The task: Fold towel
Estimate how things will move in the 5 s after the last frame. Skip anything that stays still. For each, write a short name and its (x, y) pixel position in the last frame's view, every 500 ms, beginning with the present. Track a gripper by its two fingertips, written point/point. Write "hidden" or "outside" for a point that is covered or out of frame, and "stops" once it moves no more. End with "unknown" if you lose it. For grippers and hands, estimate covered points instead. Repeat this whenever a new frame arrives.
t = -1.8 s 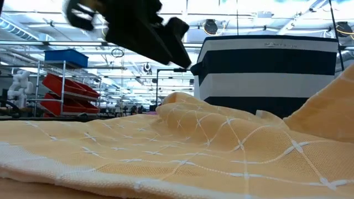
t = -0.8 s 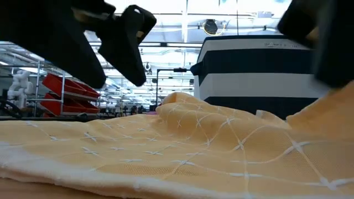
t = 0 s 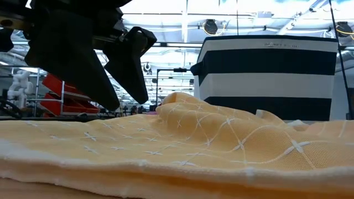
robot's left gripper: (145, 99)/(116, 105) (146, 99)/(118, 104) (146, 99)/(118, 104) (145, 99)/(118, 104) (145, 99)/(118, 104) (145, 99)/(118, 104) (139, 99)/(107, 103) (127, 102)/(87, 106) (27, 122)/outside (21, 116)/outside (38, 165)/outside
robot's right gripper: outside outside outside/(212, 45) outside/(298, 3) outside outside outside outside outside outside outside

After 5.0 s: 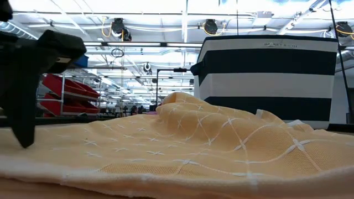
yellow checked towel: (205, 145) (205, 143) (214, 107) (210, 50) (175, 27) (176, 12) (189, 25) (232, 8) (220, 26) (208, 43) (195, 56)
robot's left gripper: (38, 165)/outside (65, 163)/(49, 172) (87, 123)/(87, 124) outside outside outside outside outside outside outside outside

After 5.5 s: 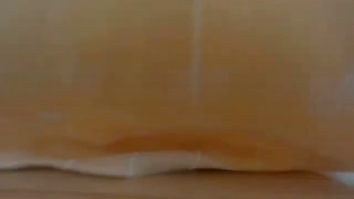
yellow checked towel: (183, 66) (187, 46) (191, 41) (187, 49) (184, 54) (176, 59) (174, 66) (177, 80) (177, 91) (177, 99) (177, 99)
robot's left gripper: outside outside outside (100, 13)/(100, 13) outside outside outside outside outside outside (100, 108)/(84, 115)
robot's right gripper: outside outside outside outside outside outside outside outside outside outside (186, 48)/(184, 53)

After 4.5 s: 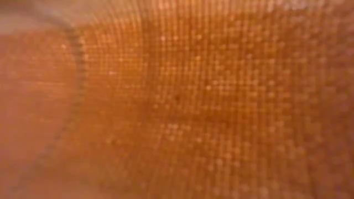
robot's left gripper: outside (100, 108)/(84, 115) (104, 129)/(91, 137) (103, 130)/(90, 137) (104, 130)/(91, 135) (104, 129)/(89, 133) (103, 129)/(88, 134) stops
robot's right gripper: outside (186, 48)/(184, 53) (150, 81)/(151, 80) (133, 101)/(135, 104) (129, 111)/(131, 113) (132, 123)/(133, 123) (125, 114)/(125, 114) (124, 113)/(125, 113) (123, 110)/(124, 111) (123, 119)/(123, 119) (125, 116)/(125, 116)

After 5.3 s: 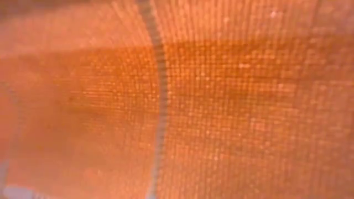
yellow checked towel: (177, 99) (177, 99) (177, 99) (177, 99) (177, 99) (177, 99) (177, 99) (184, 90) (194, 77) (201, 78) (196, 117)
robot's left gripper: (97, 132)/(79, 137) (94, 131)/(76, 136) (101, 80)/(96, 80) (84, 107)/(85, 106) (93, 125)/(94, 121) (99, 134)/(99, 130) (100, 134)/(99, 134) (120, 96)/(120, 96) outside (85, 16)/(85, 16) (27, 81)/(27, 81)
robot's right gripper: (131, 118)/(131, 118) (131, 104)/(134, 104) (150, 89)/(153, 90) (170, 98)/(171, 98) (224, 109)/(221, 106) (278, 146)/(270, 138) (291, 168)/(289, 166) (276, 112)/(276, 112) (235, 15)/(235, 15) (294, 30)/(294, 30) outside

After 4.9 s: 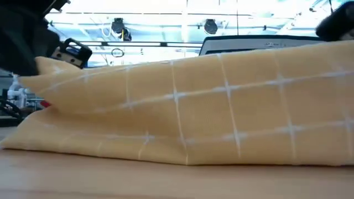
yellow checked towel: (199, 113) (185, 131) (169, 152) (163, 155) (163, 155) (163, 153) (162, 151) (162, 148) (163, 146) (164, 147) (167, 148)
robot's left gripper: (39, 76)/(39, 76) outside outside outside outside outside outside (53, 60)/(23, 50) (56, 87)/(35, 79) (54, 110)/(38, 106) (48, 118)/(47, 118)
robot's right gripper: outside outside (263, 71)/(256, 76) (260, 114)/(250, 119) (196, 67)/(193, 83) (164, 75)/(160, 93) outside outside outside outside outside

